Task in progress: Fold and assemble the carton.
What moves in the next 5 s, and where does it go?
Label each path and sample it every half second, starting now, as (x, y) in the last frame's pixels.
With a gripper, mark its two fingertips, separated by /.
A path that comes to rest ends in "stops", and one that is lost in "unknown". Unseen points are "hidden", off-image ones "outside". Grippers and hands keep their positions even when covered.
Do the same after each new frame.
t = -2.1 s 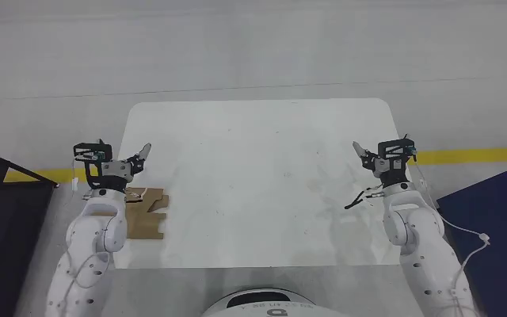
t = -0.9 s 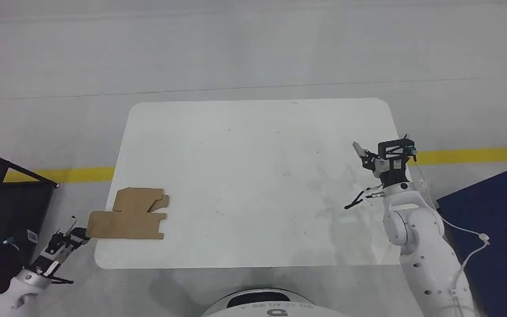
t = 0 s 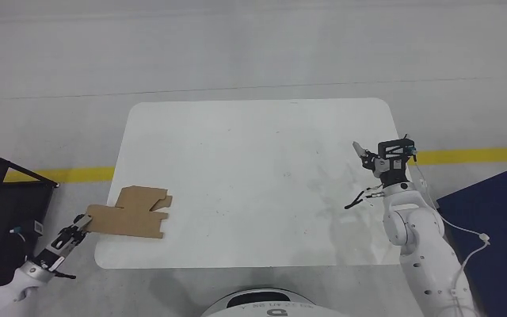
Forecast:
brown cardboard carton: (133, 213) (141, 174) (147, 166) (168, 157) (189, 148) (220, 145) (253, 146) (260, 154) (263, 160) (267, 162) (292, 135)
robot's left gripper: (91, 215)/(91, 215) (96, 164)/(96, 164) (103, 155)/(102, 155) (130, 146)/(129, 147) (142, 130)/(141, 130) (164, 127)/(163, 127) (223, 117)/(223, 117) (235, 128)/(235, 129) (236, 134)/(236, 134) (234, 137)/(234, 137) (192, 115)/(195, 146)
robot's right gripper: (352, 143)/(403, 135) (352, 143)/(403, 135) (352, 143)/(403, 135) (352, 143)/(403, 135) (352, 143)/(403, 135) (339, 140)/(388, 129) (315, 132)/(345, 118) (309, 166)/(312, 130) (293, 161)/(292, 145) (289, 165)/(288, 165) (325, 108)/(325, 108)

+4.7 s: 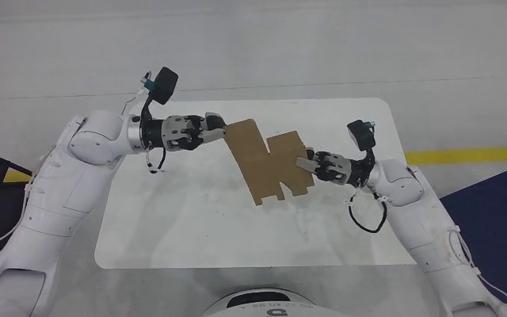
brown cardboard carton: (269, 161) (307, 118) (345, 75) (374, 42) (366, 46) (358, 49) (299, 79) (262, 95) (259, 93) (280, 83) (307, 72)
robot's left gripper: (228, 125)/(227, 136) (187, 123)/(189, 154) stops
robot's right gripper: (295, 158)/(295, 158) (337, 89)/(337, 89) (330, 94)/(330, 94) (362, 66)/(361, 66) (331, 74)/(331, 74) (336, 77)/(336, 77) (303, 92)/(303, 92) (296, 105)/(296, 105) (293, 107)/(293, 107) (329, 87)/(328, 88) (323, 86)/(322, 86)

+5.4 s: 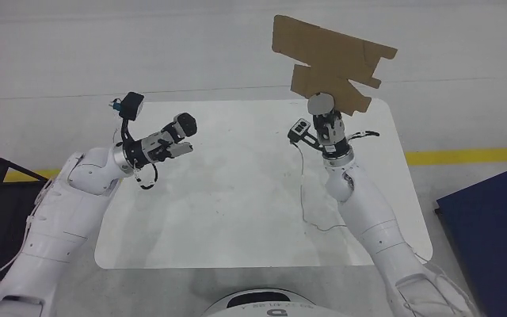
brown cardboard carton: (329, 63) (288, 84) (261, 100) (256, 108) (250, 116) (251, 139) (253, 140) (246, 124) (242, 111) (246, 116) (244, 110)
robot's left gripper: (195, 119)/(192, 149) (238, 120)/(233, 142) (251, 122)/(249, 135) (255, 126)/(255, 127) (236, 136)/(236, 137) (231, 151)/(231, 151) (235, 143)/(235, 143) (235, 128)/(235, 128) (222, 116)/(222, 116) (230, 117)/(230, 117) (232, 111)/(232, 111)
robot's right gripper: (319, 91)/(318, 92) (270, 119)/(270, 120) (267, 127)/(267, 128) (272, 119)/(270, 134) (340, 78)/(298, 115) (329, 69)/(282, 116) (305, 75)/(263, 120) (314, 66)/(267, 113) (358, 70)/(303, 112) (330, 74)/(296, 107) (289, 86)/(272, 111)

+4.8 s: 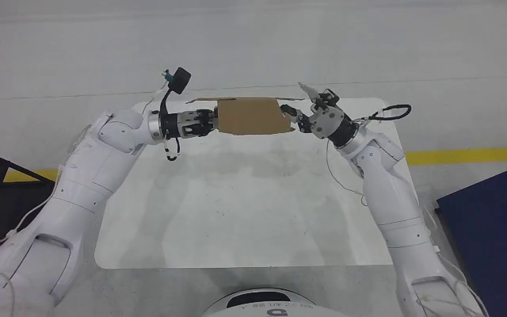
brown cardboard carton: (250, 115) (243, 106) (243, 105) (242, 105) (234, 81) (233, 77) (230, 72) (230, 71) (246, 98) (263, 101) (265, 100)
robot's left gripper: (233, 119)/(233, 119) (236, 107)/(236, 108) (241, 107)/(241, 107) (238, 101)/(238, 101) (229, 91)/(229, 92) (232, 95)/(232, 95) (237, 90)/(237, 90) (237, 90)/(237, 90) (244, 117)/(243, 117) (257, 115)/(257, 115) (255, 103)/(255, 103)
robot's right gripper: (304, 79)/(280, 109) (282, 91)/(269, 111) (278, 95)/(265, 121) (277, 89)/(262, 125) (328, 50)/(286, 110) (308, 69)/(279, 125) (307, 68)/(278, 123) (335, 47)/(291, 101) (335, 61)/(303, 112) (309, 92)/(293, 137) (336, 69)/(307, 117)

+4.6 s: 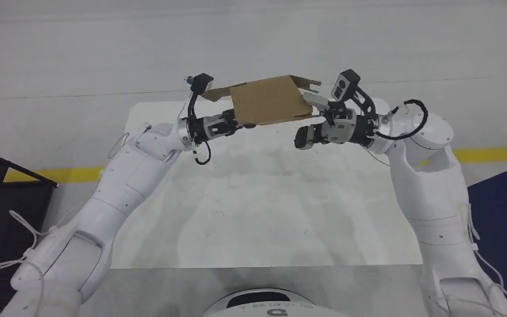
brown cardboard carton: (267, 100) (265, 100) (262, 101) (261, 109) (264, 115) (258, 110) (248, 103) (253, 105) stops
robot's left gripper: (258, 114)/(258, 114) (256, 106)/(256, 106) (263, 110)/(263, 110) (263, 111)/(263, 111) (264, 115)/(264, 115) (258, 112)/(258, 112) (244, 105)/(244, 105) stops
robot's right gripper: (308, 92)/(292, 136) (332, 71)/(305, 118) (311, 86)/(293, 130) (290, 104)/(284, 143) (277, 112)/(281, 146) (299, 91)/(294, 129) (308, 96)/(299, 132) (285, 117)/(290, 148) (292, 104)/(293, 139) (300, 106)/(298, 141) (306, 105)/(302, 141)

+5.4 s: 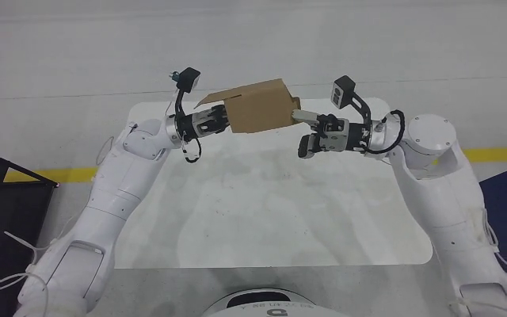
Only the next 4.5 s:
brown cardboard carton: (257, 105) (257, 111) (258, 114) (255, 115) (252, 117) (250, 117) (249, 116) (246, 117) (249, 120) (252, 121)
robot's left gripper: (249, 110)/(249, 110) (247, 113)/(247, 114) (249, 117)/(249, 118) (250, 116)/(250, 117) (247, 118)/(247, 118) (255, 124)/(255, 124) (265, 124)/(264, 124) (268, 125)/(268, 125) (268, 131)/(267, 131) (266, 131)/(266, 131)
robot's right gripper: (295, 111)/(295, 146) (338, 86)/(313, 122) (346, 74)/(309, 113) (305, 84)/(281, 124) (356, 40)/(310, 84) (330, 77)/(299, 114) (319, 91)/(289, 121) (292, 112)/(273, 132) (299, 102)/(286, 116) (297, 112)/(282, 125)

